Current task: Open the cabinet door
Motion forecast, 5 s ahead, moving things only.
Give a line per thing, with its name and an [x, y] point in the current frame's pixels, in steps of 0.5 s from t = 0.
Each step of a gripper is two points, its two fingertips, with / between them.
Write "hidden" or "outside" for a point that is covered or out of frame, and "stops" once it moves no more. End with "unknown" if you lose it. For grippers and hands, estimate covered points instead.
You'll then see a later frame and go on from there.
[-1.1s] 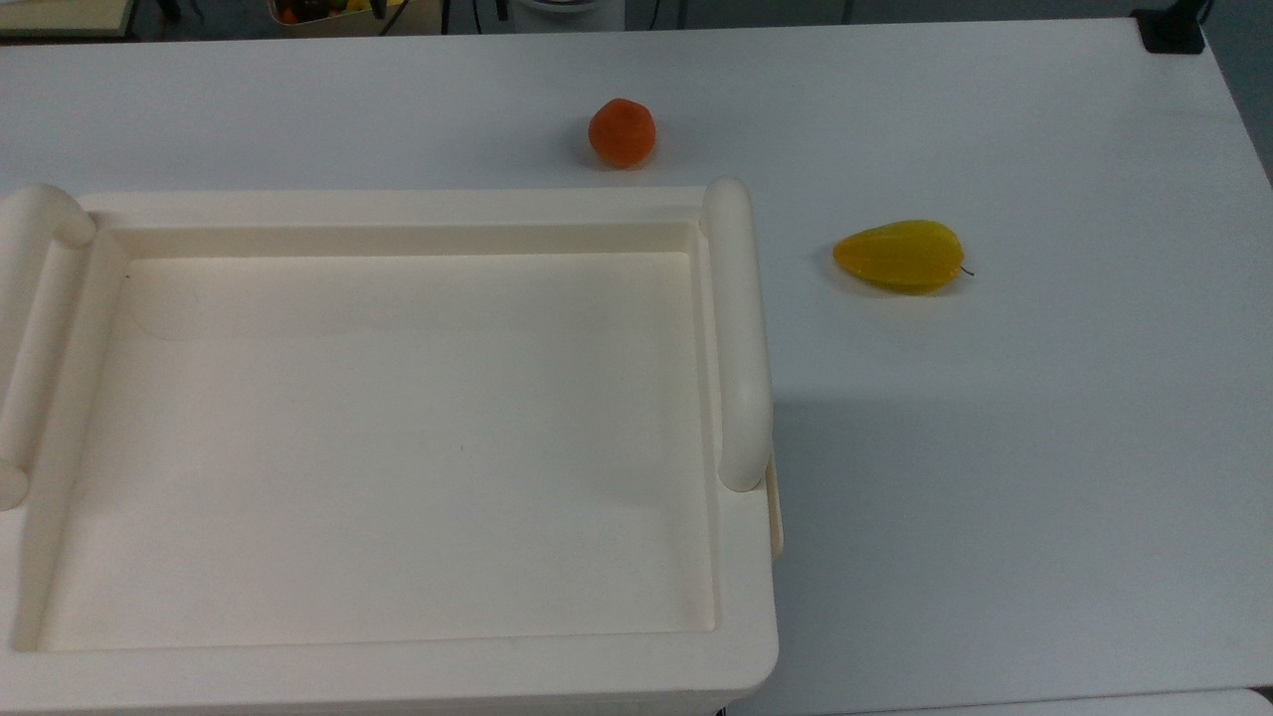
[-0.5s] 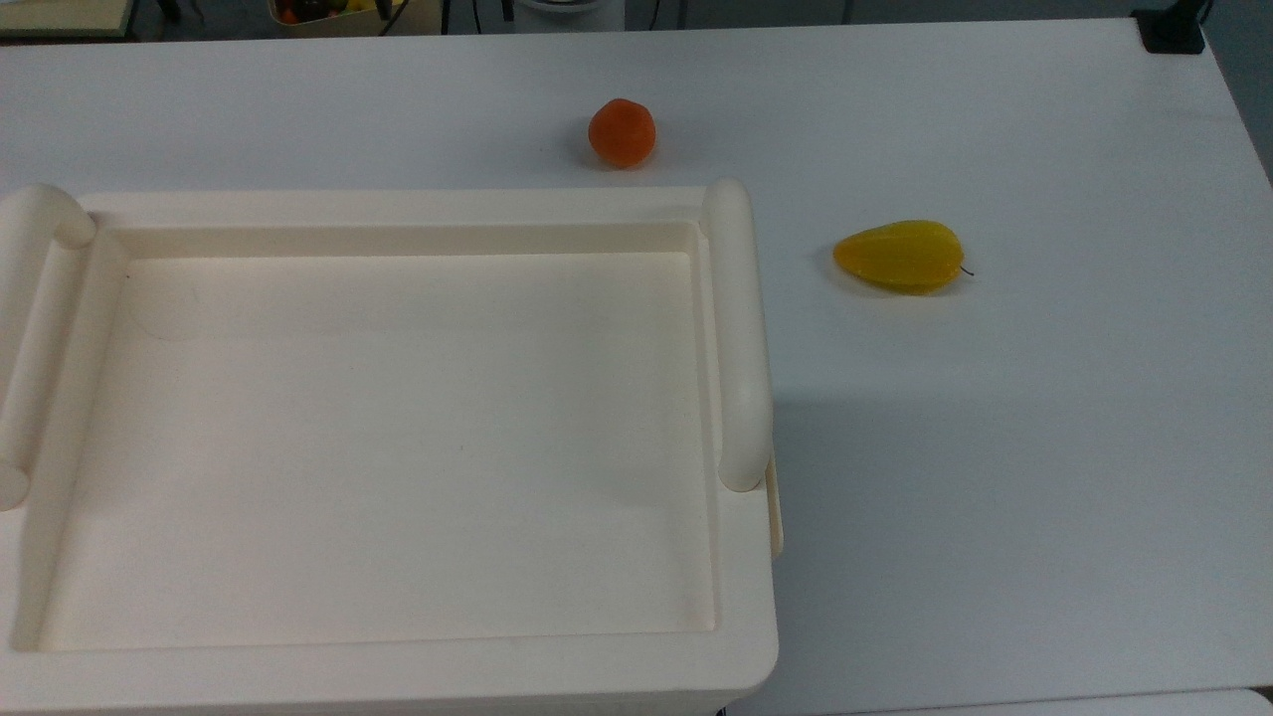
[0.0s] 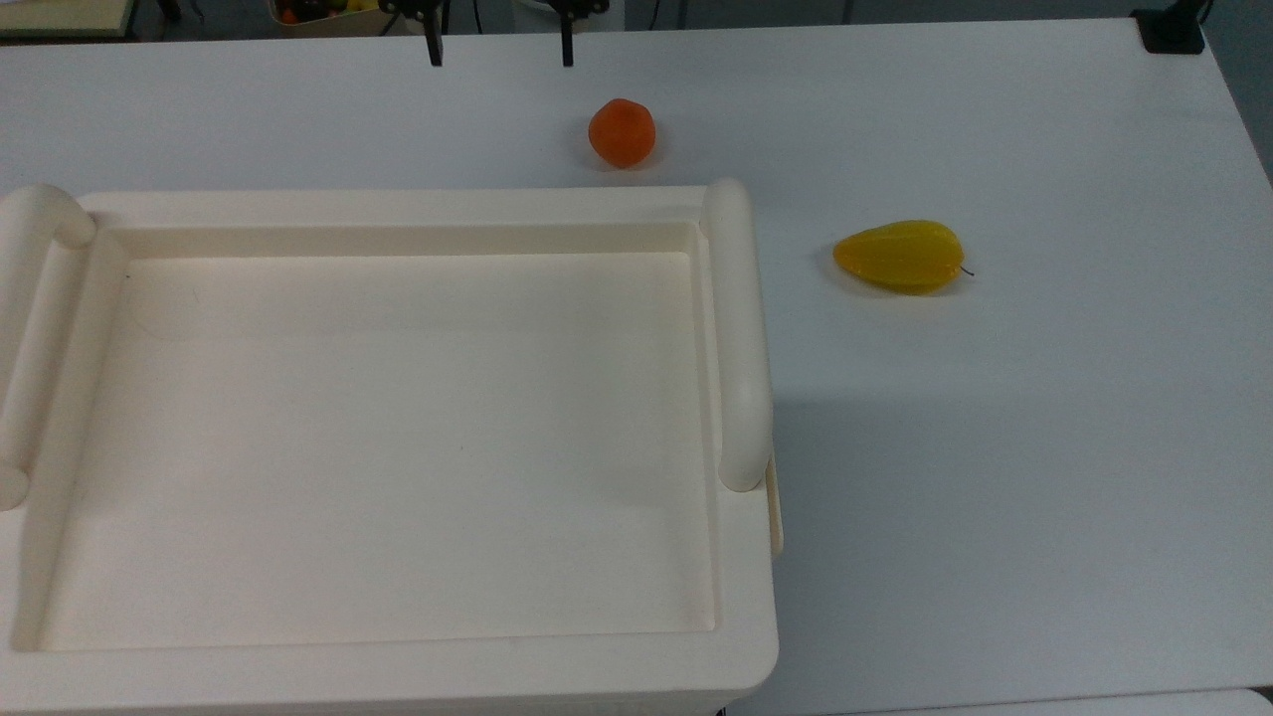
cream cabinet door: hidden hidden hidden [438, 316] [438, 316] [438, 313] [435, 297] [422, 265] [402, 225] [386, 209] [375, 200]
gripper: [443, 61]/[562, 60] [510, 197]/[641, 197] [529, 272]/[660, 272] [559, 285]/[653, 285] [604, 292]/[640, 292] [616, 288]/[637, 288] [608, 242]/[629, 243] [542, 166]/[615, 173] [480, 20]/[607, 34] [494, 35]/[634, 47] [499, 71]/[631, 84]

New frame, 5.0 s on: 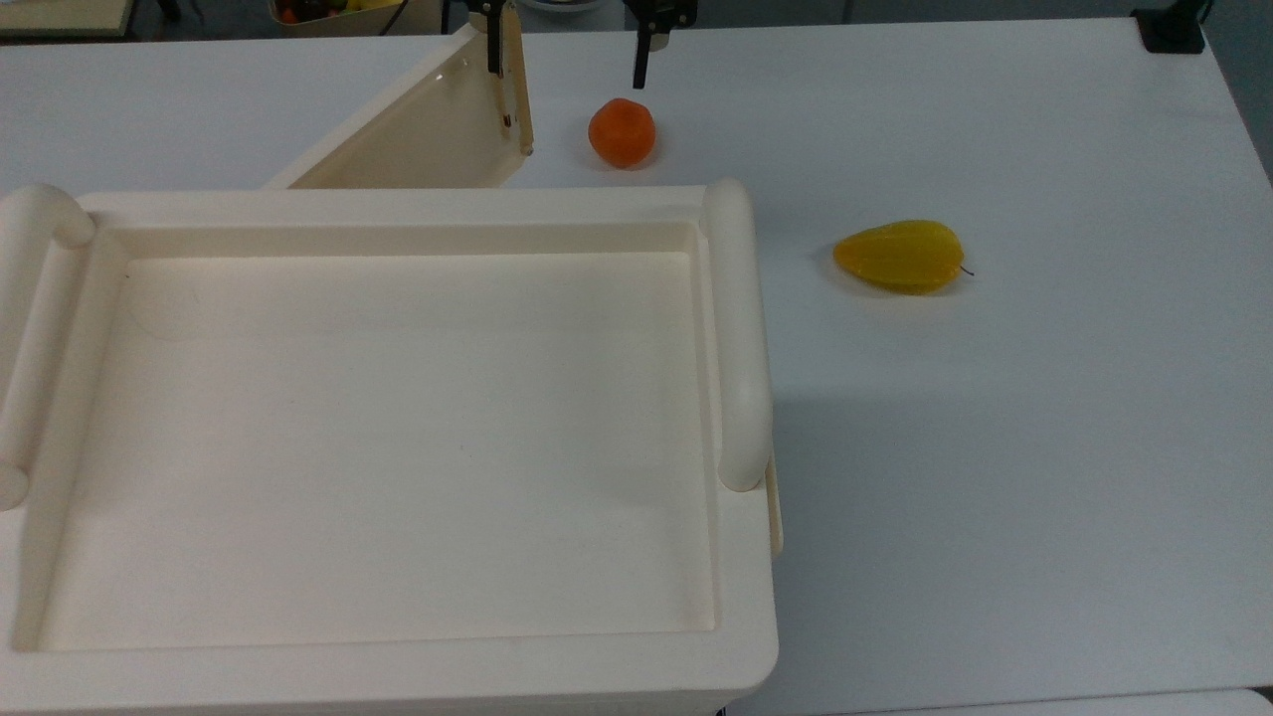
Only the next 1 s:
cream cabinet door: [376, 201] [329, 177] [286, 163]
gripper: [500, 71]/[632, 84] [418, 42]/[545, 57] [451, 31]/[570, 36]

